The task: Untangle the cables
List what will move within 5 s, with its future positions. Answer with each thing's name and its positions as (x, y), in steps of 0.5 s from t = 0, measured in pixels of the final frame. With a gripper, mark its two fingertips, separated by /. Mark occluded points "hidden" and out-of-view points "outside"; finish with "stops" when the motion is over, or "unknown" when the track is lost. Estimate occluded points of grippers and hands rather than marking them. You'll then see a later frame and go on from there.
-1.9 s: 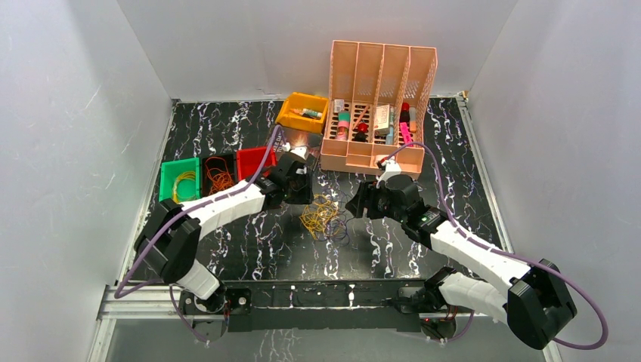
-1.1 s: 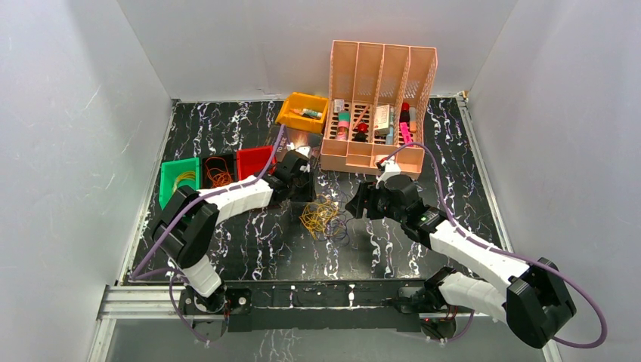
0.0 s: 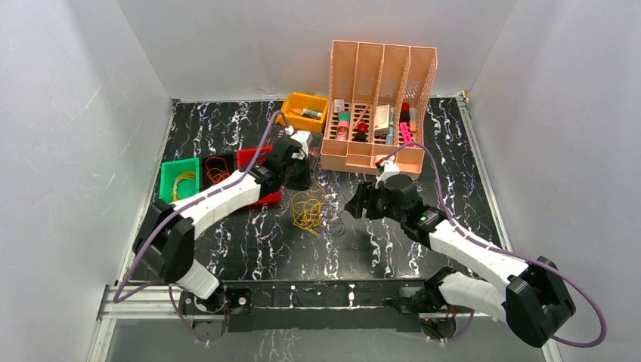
long yellow cable: (309, 209) (324, 195) (334, 190) (338, 190) (333, 171) (318, 147) (307, 130) (297, 113) (291, 104) hidden hidden
small yellow cable bundle: (311, 210) (326, 199) (334, 199) (339, 207) (345, 208) (346, 213) (351, 216) stops
thin purple cable: (330, 221) (338, 213) (343, 211) (348, 214) (354, 220) (357, 229) (359, 235) (360, 236) (358, 234) (356, 231) (355, 227)
robot's left gripper: (310, 183)/(311, 183) (331, 177)/(332, 178) (338, 171)/(339, 171) (345, 170)/(346, 170) (319, 123)/(320, 123) (294, 101)/(295, 101) (273, 55)/(274, 56) (243, 8)/(245, 9) outside outside outside
robot's right gripper: (345, 206)/(362, 204) (341, 188)/(357, 180) (338, 187)/(353, 175) (335, 183)/(348, 176) (342, 201)/(350, 199) (350, 218)/(359, 217) (353, 225)/(362, 223) (353, 225)/(362, 223) (352, 224)/(362, 223) (349, 222)/(361, 221) (349, 212)/(365, 208)

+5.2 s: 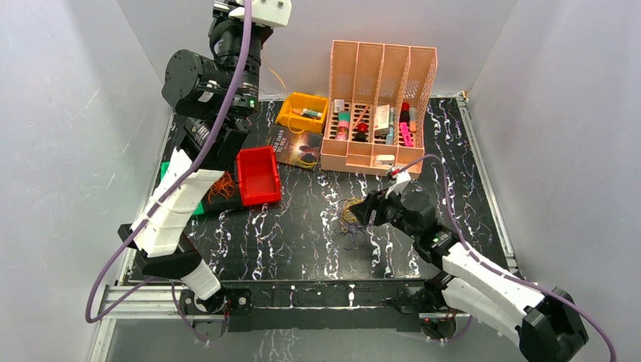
long yellow cable: (287, 112) (273, 108) (279, 96) (300, 92) (280, 98) (288, 98) (289, 99) (287, 100) (286, 102) (289, 102) (296, 127)
robot's left gripper: outside outside (267, 11)/(269, 11) (269, 14)/(271, 14) (262, 17)/(264, 18) (262, 21)/(264, 21) (263, 21)/(265, 22) (263, 21)/(265, 22) (264, 22)/(266, 23) (267, 25)/(269, 26) (267, 37)/(269, 38)
robot's right gripper: (350, 206)/(366, 201) (346, 186)/(364, 174) (327, 163)/(342, 145) (309, 142)/(323, 125) (302, 133)/(313, 119) (295, 152)/(302, 133) (295, 149)/(295, 147) (294, 160)/(299, 143) (289, 152)/(293, 138) (288, 148)/(290, 139) (292, 146)/(292, 146)

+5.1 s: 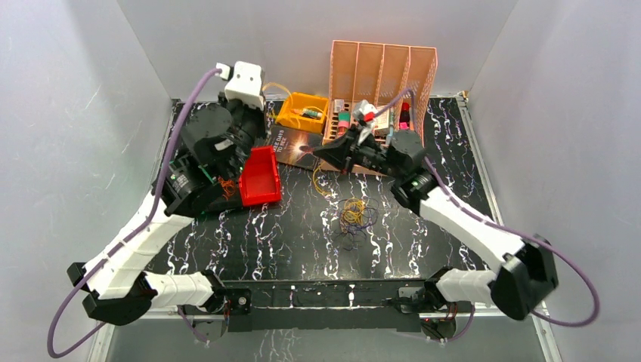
long yellow cable: (298, 136) (315, 164) (323, 170) (330, 168) (331, 167) (330, 165) (322, 162) (301, 153) (250, 133) (208, 124) (184, 143)
robot's left gripper: (263, 95)/(265, 95) (299, 155)/(301, 155) (310, 160)/(311, 160) (320, 165)/(324, 167) (329, 171)/(333, 174) (331, 172)/(332, 172) (319, 162)/(321, 162) (285, 153)/(286, 153) (226, 146)/(228, 146) (188, 145)/(189, 145) (168, 165)/(169, 164)
robot's right gripper: (313, 150)/(313, 150) (333, 160)/(333, 160) (337, 149)/(337, 149) (331, 148)/(331, 148) (328, 142)/(328, 142) (327, 142)/(327, 142) (334, 149)/(338, 145) (337, 161)/(343, 157) (333, 168)/(340, 163) (335, 176)/(342, 172) (340, 179)/(349, 176)

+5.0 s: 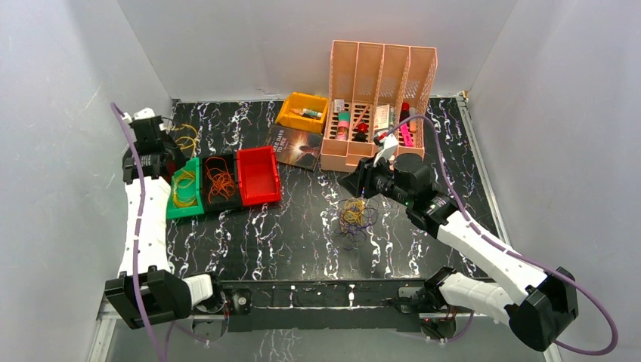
long yellow cable: (184, 143) (184, 155) (184, 168) (184, 176) (184, 181) stops
robot's left gripper: (176, 161)/(177, 160) (163, 171)/(164, 171) (173, 179)/(174, 179) (174, 184)/(177, 182) (167, 184)/(179, 174) (178, 199)/(187, 190) (184, 202)/(188, 198) (181, 191)/(182, 190) (185, 174)/(185, 173) (184, 186)/(190, 180) (159, 160)/(168, 150)

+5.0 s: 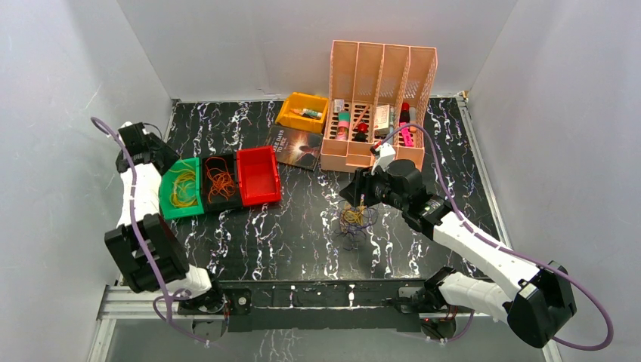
robot's left gripper: (166, 168)/(175, 158) (165, 164)/(175, 155) (168, 154)/(176, 144) (171, 155)/(177, 146) (170, 158)/(177, 148) (172, 160)/(179, 149) (160, 155)/(171, 144) (159, 155)/(174, 149) (161, 160)/(173, 155) (166, 164)/(169, 163) (165, 159)/(166, 158)

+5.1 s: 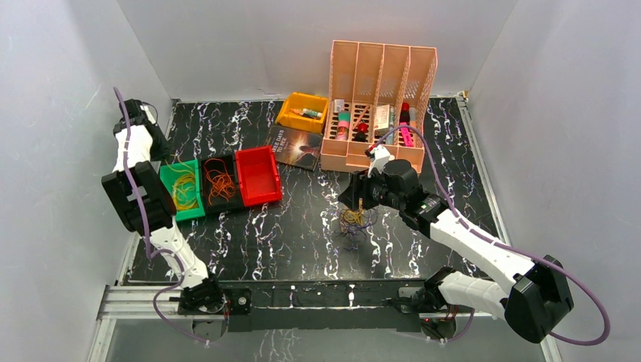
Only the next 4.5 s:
robot's left gripper: (165, 159)/(166, 159) (167, 171)/(168, 170) (177, 189)/(178, 188) (173, 194)/(182, 187) (166, 190)/(177, 181) (162, 186)/(175, 176) (161, 176)/(169, 170) (167, 177)/(168, 176) (177, 188)/(178, 187) (182, 196)/(183, 195)

